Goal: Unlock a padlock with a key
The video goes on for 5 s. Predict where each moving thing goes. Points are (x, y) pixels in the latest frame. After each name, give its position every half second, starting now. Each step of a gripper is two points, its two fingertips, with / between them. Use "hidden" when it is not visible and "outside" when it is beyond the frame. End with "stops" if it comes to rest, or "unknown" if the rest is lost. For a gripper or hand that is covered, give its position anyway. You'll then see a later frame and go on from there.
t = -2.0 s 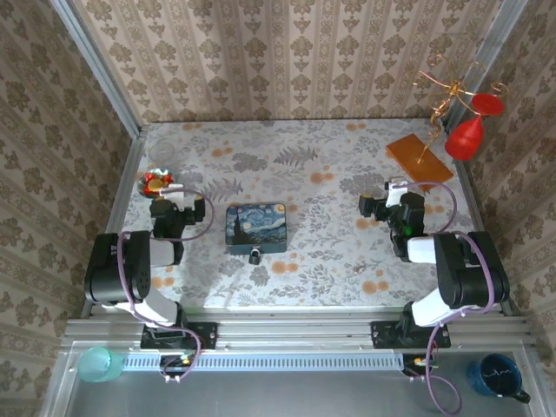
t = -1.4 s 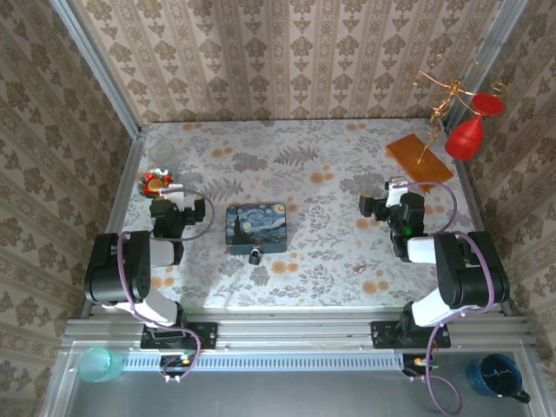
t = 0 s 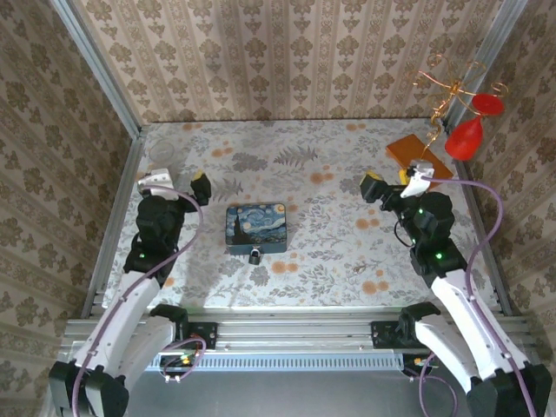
robot's left gripper: (164, 179)/(197, 172) (205, 212)/(232, 209) (232, 220)/(262, 228) (229, 224)/(258, 234) (227, 223)/(257, 232) (226, 222)/(256, 231) (225, 222)/(255, 231) (223, 220)/(253, 229) (226, 219)/(256, 231) (271, 225)/(291, 252) (305, 223)/(312, 238)
robot's right gripper: (372, 170)/(403, 171) (357, 186)/(385, 193) (322, 226)/(351, 226) (338, 252)/(356, 254) (355, 266)/(367, 268) (354, 264)/(362, 266) (351, 263)/(363, 266) (355, 262)/(358, 263) (345, 243)/(346, 244) (320, 230)/(320, 231) (307, 226)/(308, 227)

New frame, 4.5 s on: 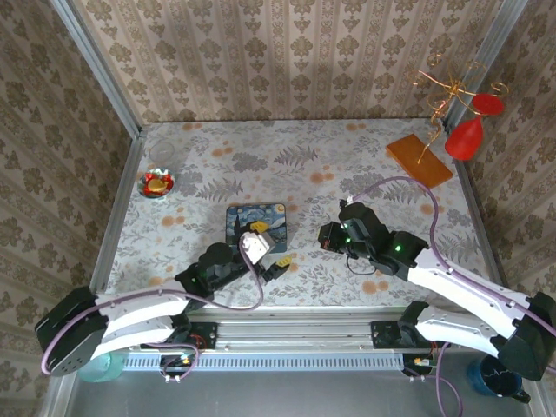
small silver key: hidden hidden hidden (305, 228) (307, 230) (309, 232) (310, 234) (311, 234) (312, 234) (310, 215) (307, 209)
robot's left gripper: (269, 226)/(290, 252) (304, 223)/(312, 238) (309, 230)/(309, 232) (303, 222)/(303, 222) (303, 224)/(303, 224) (307, 231)/(307, 231) (309, 233)/(309, 233) (309, 233)/(309, 234) (301, 220)/(305, 235) (258, 190)/(274, 195) (282, 193)/(289, 193)
robot's right gripper: (321, 231)/(322, 232) (307, 226)/(308, 227) (309, 225)/(309, 225) (312, 224)/(324, 226) (321, 227)/(331, 233) (318, 227)/(324, 234) (316, 233)/(318, 236) (315, 233)/(317, 236) (318, 233)/(319, 233) (317, 214)/(317, 214) (312, 208)/(312, 208)

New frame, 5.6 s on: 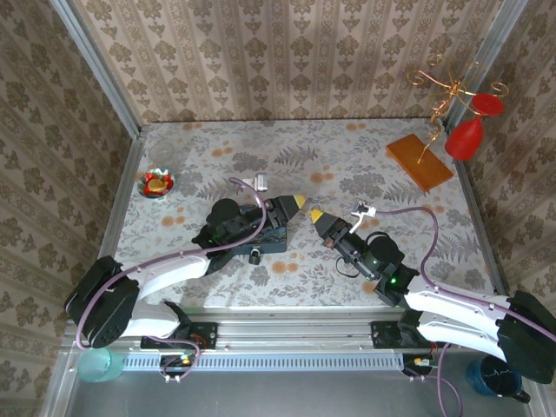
small silver key: (309, 208) (312, 204) (309, 202) (306, 203) (300, 213) (298, 212) (299, 211) (301, 209) (302, 208) (309, 228) (307, 233)
robot's left gripper: (300, 198)/(304, 197) (306, 199)/(308, 198) (309, 198)/(310, 198) (299, 192)/(300, 192) (293, 203)/(293, 203) (297, 203)/(297, 203) (298, 201)/(298, 201) (297, 199)/(297, 199) (261, 195)/(272, 196) (239, 254)/(254, 255) (243, 252)/(261, 253)
robot's right gripper: (316, 209)/(316, 209) (318, 206)/(319, 206) (321, 206)/(321, 206) (325, 205)/(332, 208) (307, 212)/(314, 213) (301, 210)/(303, 209) (297, 211)/(298, 210) (298, 211)/(298, 210) (306, 212)/(306, 212) (312, 231)/(312, 231) (309, 235)/(309, 235)

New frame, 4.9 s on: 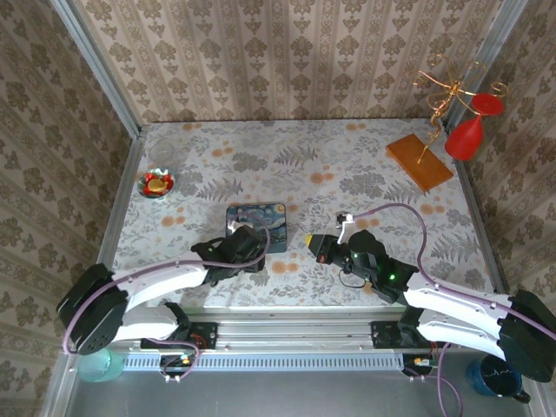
blue Starry Night tin box: (256, 228) (260, 221) (269, 209) (269, 209) (269, 209) (272, 211) (279, 214) (283, 215) (286, 215) stops
small silver key: (307, 234) (307, 232) (309, 231) (308, 234) (306, 236) (302, 239) (298, 247) (297, 246) (299, 240) stops
robot's left gripper: (241, 253)/(259, 254) (256, 241)/(270, 242) (260, 236)/(275, 237) (259, 236)/(273, 236) (269, 232)/(279, 232) (275, 232)/(278, 232) (285, 233)/(287, 232) (287, 233)/(289, 232) (290, 231)/(291, 229) stops
robot's right gripper: (309, 235)/(309, 235) (309, 234)/(310, 234) (312, 233)/(313, 233) (310, 235)/(310, 235) (308, 237)/(308, 237) (308, 241)/(309, 241) (306, 251)/(306, 251) (298, 249)/(299, 249) (302, 240)/(302, 240) stops

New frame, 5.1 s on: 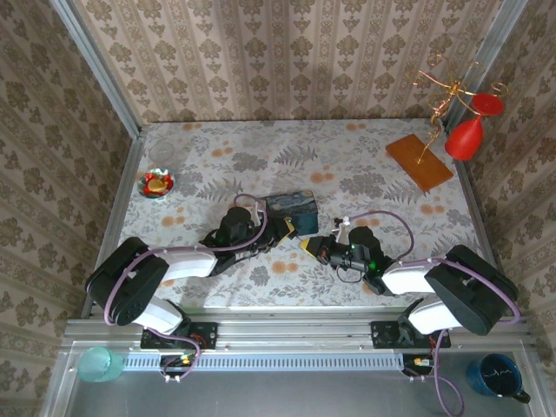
robot's right gripper: (303, 242)/(303, 242) (303, 241)/(303, 241) (305, 239)/(305, 239) (306, 238)/(306, 239) (306, 238)/(306, 239) (305, 239)/(305, 239) (304, 237)/(304, 237) (306, 233)/(306, 234) (304, 232)/(304, 232) (302, 229)/(302, 229) (297, 234)/(297, 235)

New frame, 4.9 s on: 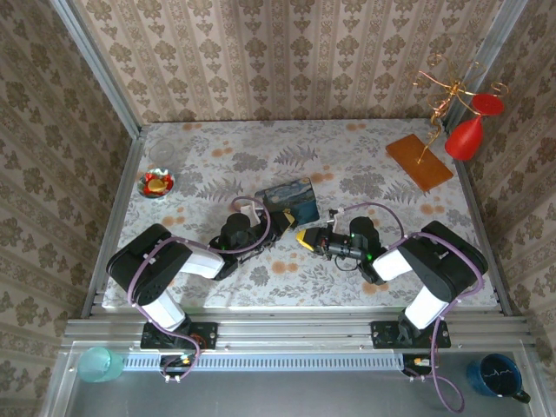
small black padlock: (293, 223) (293, 225) (294, 226) (294, 225) (295, 225) (295, 221) (297, 217) (298, 216) (298, 217) (294, 228) (291, 236)
small silver key: (297, 230) (298, 232) (298, 233) (300, 232) (302, 231) (301, 227) (304, 222) (304, 220) (303, 221) (302, 233) (296, 243)
robot's left gripper: (293, 219)/(294, 218) (294, 221)/(295, 219) (295, 222)/(296, 220) (294, 223)/(295, 221) (296, 222)/(296, 220) (296, 217)/(297, 216) (298, 213)/(299, 212) (299, 211)/(299, 210) (300, 212)/(301, 210) (293, 224)/(294, 222) (290, 231)/(292, 230)
robot's right gripper: (297, 234)/(297, 234) (296, 236)/(296, 237) (301, 236)/(301, 236) (303, 235)/(303, 235) (306, 231)/(306, 232) (305, 226)/(305, 227) (307, 220)/(307, 221) (306, 218)/(306, 219) (304, 217)/(304, 218) (313, 220)/(321, 227) (313, 256)/(325, 246)

